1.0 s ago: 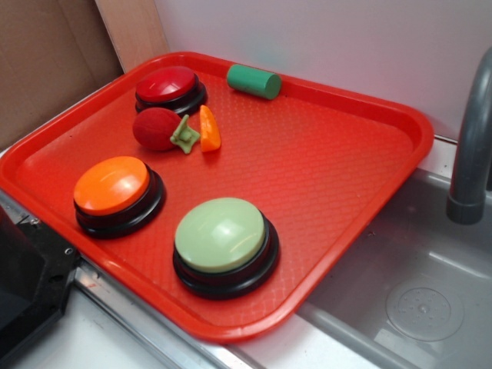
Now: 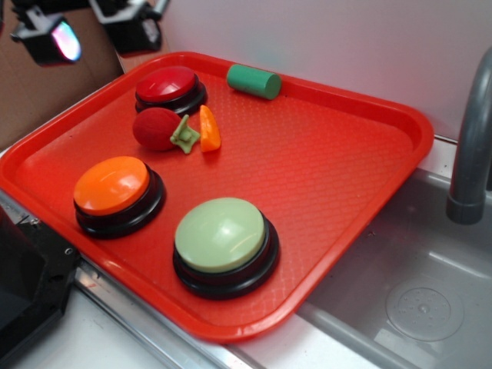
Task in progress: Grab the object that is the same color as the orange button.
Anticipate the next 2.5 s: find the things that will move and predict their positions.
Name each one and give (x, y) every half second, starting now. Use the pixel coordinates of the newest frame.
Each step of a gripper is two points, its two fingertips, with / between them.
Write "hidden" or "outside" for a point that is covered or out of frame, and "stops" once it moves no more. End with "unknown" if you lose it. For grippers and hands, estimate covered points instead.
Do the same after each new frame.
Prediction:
orange toy wedge: (209, 129) (209, 129) (210, 128) (217, 130) (214, 128) (189, 85)
robot's right gripper: (87, 76)/(150, 68) (186, 151)/(247, 141) (208, 171)/(266, 160) (215, 167)/(266, 156) (220, 165)/(251, 159) (201, 121)/(232, 123)

